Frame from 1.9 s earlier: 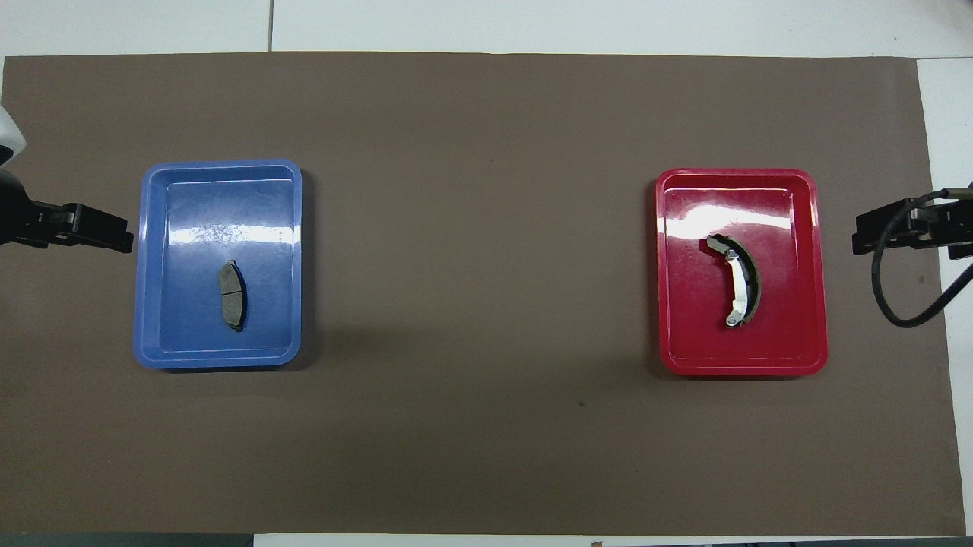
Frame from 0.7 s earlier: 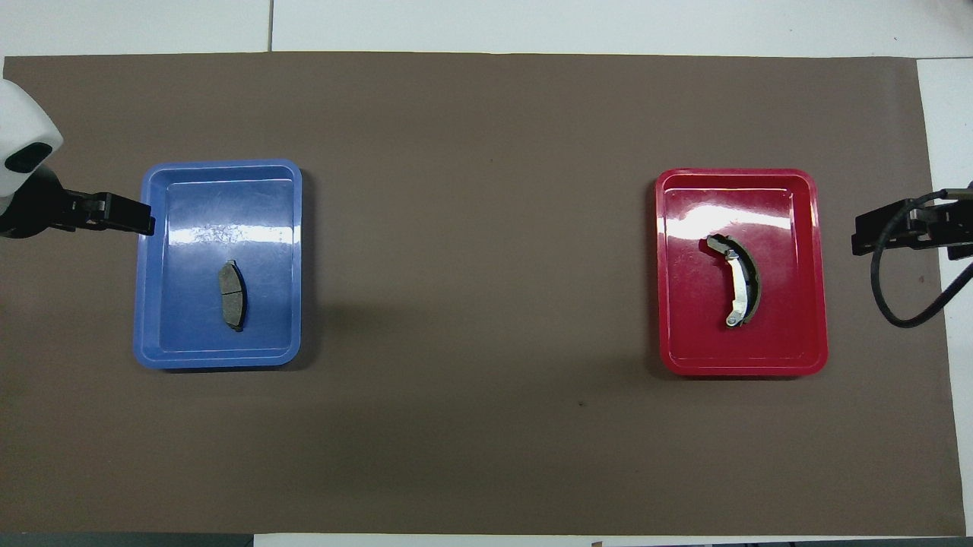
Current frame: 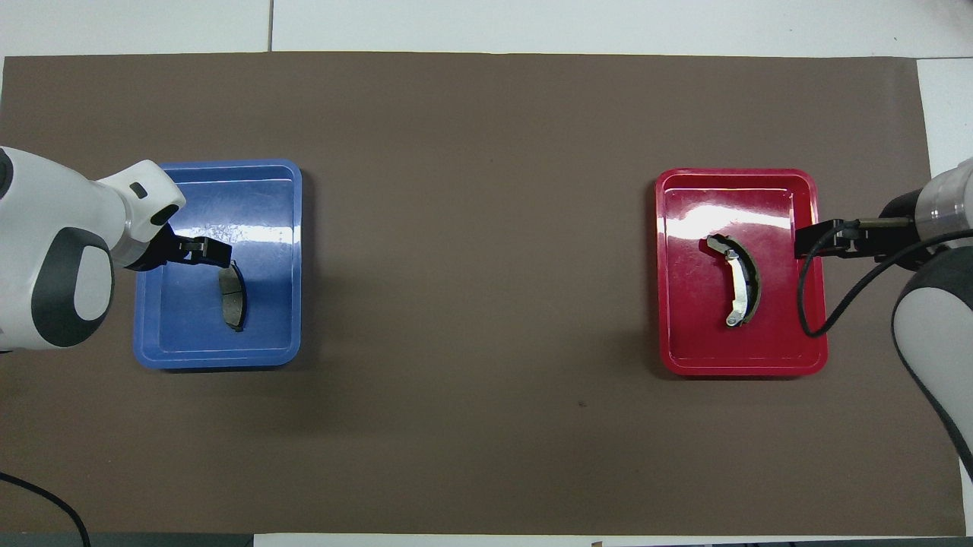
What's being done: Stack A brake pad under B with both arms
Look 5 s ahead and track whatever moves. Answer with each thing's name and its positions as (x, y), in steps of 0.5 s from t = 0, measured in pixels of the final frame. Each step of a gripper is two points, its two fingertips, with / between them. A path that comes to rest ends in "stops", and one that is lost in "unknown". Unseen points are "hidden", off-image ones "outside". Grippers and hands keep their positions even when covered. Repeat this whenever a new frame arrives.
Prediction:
small grey brake pad: (231, 295) (231, 295) (231, 295) (224, 293) (234, 280) (323, 266) (399, 253) (443, 250) (451, 255) stops
curved silver and black brake shoe: (737, 280) (737, 280) (737, 280) (737, 280) (737, 280) (735, 280) (740, 275) (746, 269) (743, 267) (678, 243) (567, 236)
robot's left gripper: (217, 257)/(160, 255) (238, 284)/(185, 288) (244, 297)/(200, 300) (234, 299)/(212, 300) (225, 275)/(201, 277) (319, 261)/(294, 264) (410, 252)/(388, 255) (454, 250)/(433, 254) (464, 240)/(416, 249) (358, 233)/(303, 246) (228, 251)/(166, 265)
robot's right gripper: (876, 251)/(801, 249) (801, 249)/(741, 251) (777, 273)/(722, 279) (774, 277)/(721, 284) (769, 284)/(720, 292) (753, 287)/(730, 291) (759, 278)/(734, 279) (764, 280)/(739, 280) (763, 280)/(737, 280) (708, 248)/(681, 252) (589, 250)/(561, 252)

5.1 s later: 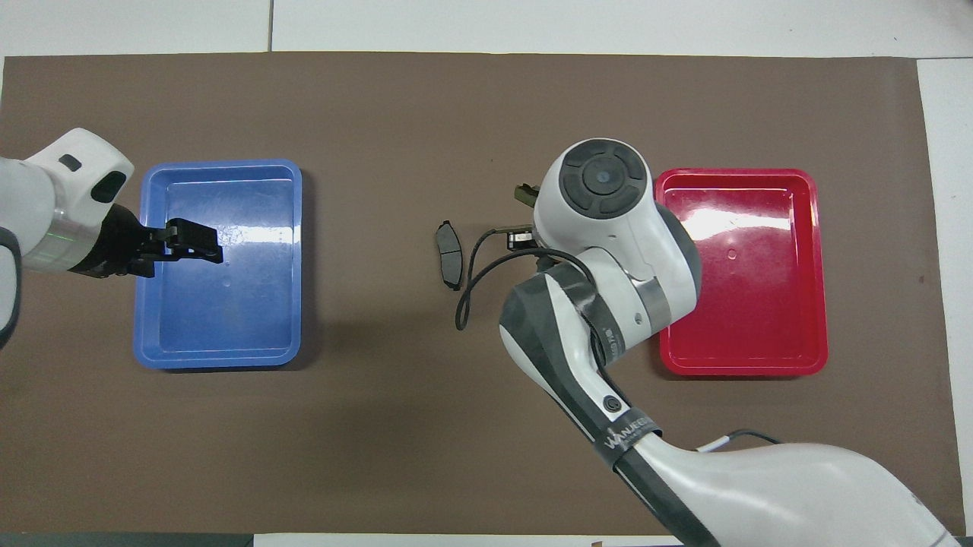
curved silver and black brake shoe: (546, 236) (483, 243) (462, 245) hidden hidden hidden hidden hidden (452, 248) stops
robot's left gripper: (210, 252)/(147, 267) (84, 256)/(5, 266) (67, 262)/outside (68, 265)/outside (66, 248)/outside stops
robot's right gripper: (566, 247)/(539, 248) (499, 252)/(474, 252) (477, 254)/(452, 254) (468, 254)/(444, 255) (475, 250)/(451, 250) (474, 254)/(450, 254) (478, 254)/(449, 255) (494, 249)/(440, 250) (630, 176)/(568, 166) (801, 195)/(729, 185) (923, 229)/(843, 217)

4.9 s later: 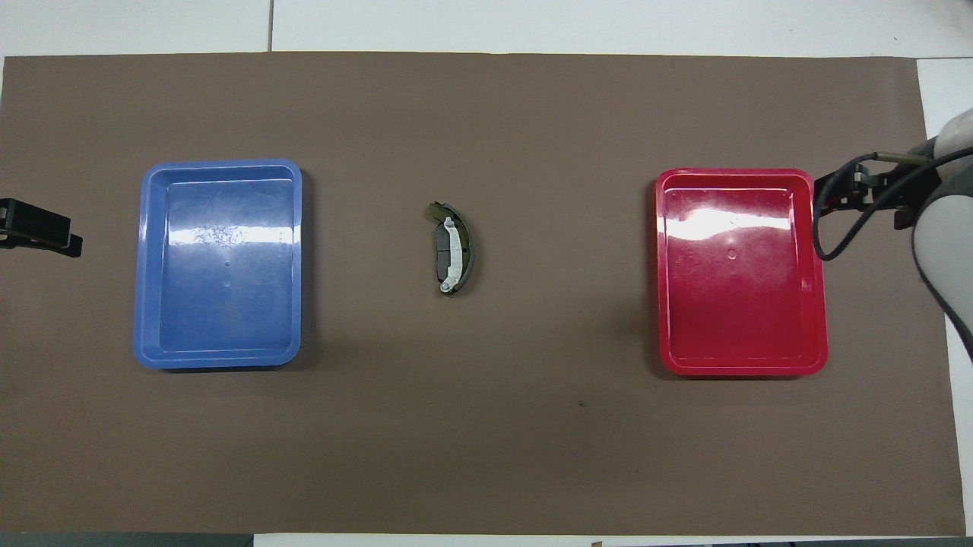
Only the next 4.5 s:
robot's right gripper: (899, 219)/(822, 208) (960, 248)/(872, 235) outside/(887, 237) outside/(889, 237) (930, 241)/(840, 234) (937, 243)/(847, 238) stops

